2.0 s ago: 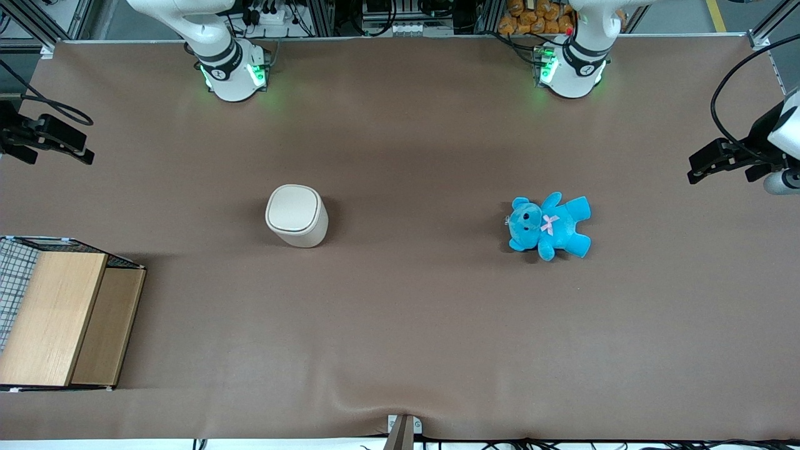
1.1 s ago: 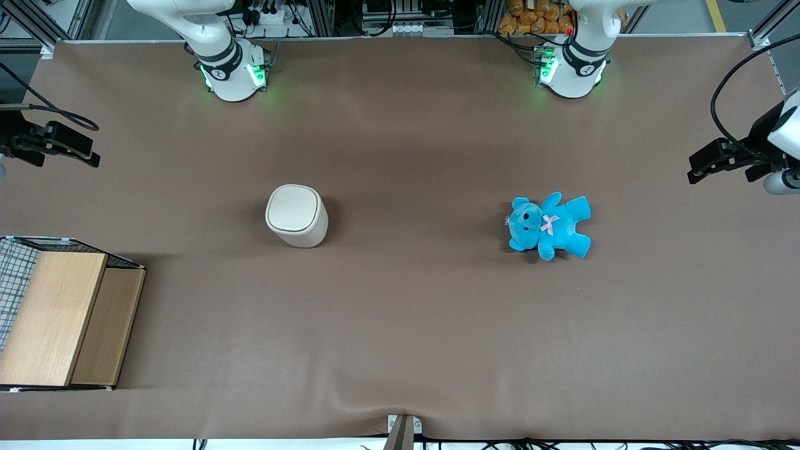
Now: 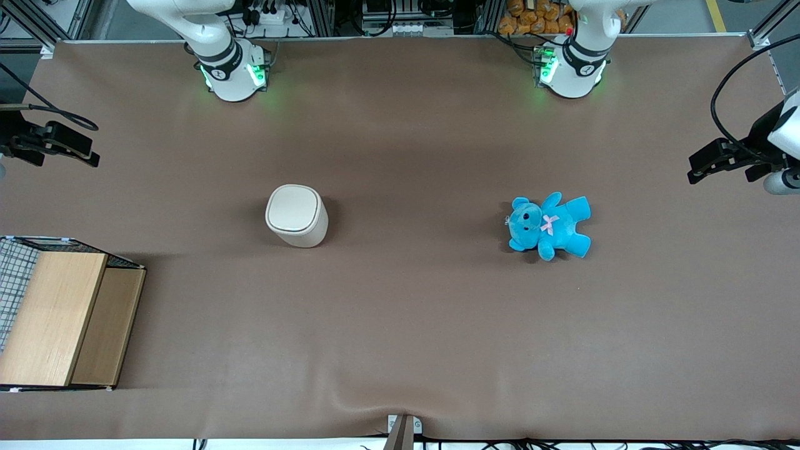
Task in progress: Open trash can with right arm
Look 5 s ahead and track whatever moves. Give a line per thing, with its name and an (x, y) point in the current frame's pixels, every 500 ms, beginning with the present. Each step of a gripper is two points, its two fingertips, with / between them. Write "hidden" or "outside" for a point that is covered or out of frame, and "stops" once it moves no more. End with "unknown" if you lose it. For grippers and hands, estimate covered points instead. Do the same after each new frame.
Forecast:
gripper: (47, 162)/(98, 163) (47, 161)/(98, 161) (47, 160)/(98, 161) (64, 165)/(114, 165) (104, 182)/(150, 180) (169, 205)/(189, 204) (212, 219)/(213, 219) (237, 223)/(238, 223) (262, 222)/(263, 222) (271, 213)/(271, 213) (270, 210)/(271, 210)

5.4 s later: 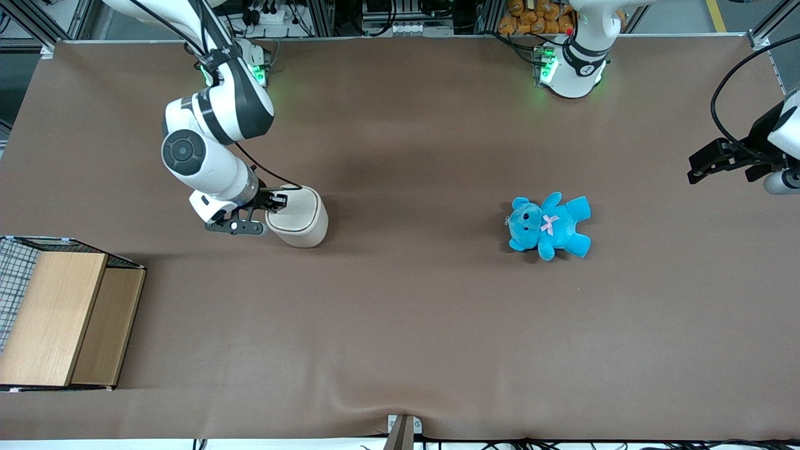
gripper: (274, 209)/(274, 209) (276, 209)/(277, 209) (277, 211)/(277, 211) (273, 203)/(273, 203) (266, 199)/(271, 199) (231, 197)/(264, 201) (170, 203)/(210, 212) (106, 197)/(148, 204) (66, 181)/(114, 185) (50, 172)/(100, 174) (38, 168)/(88, 170)

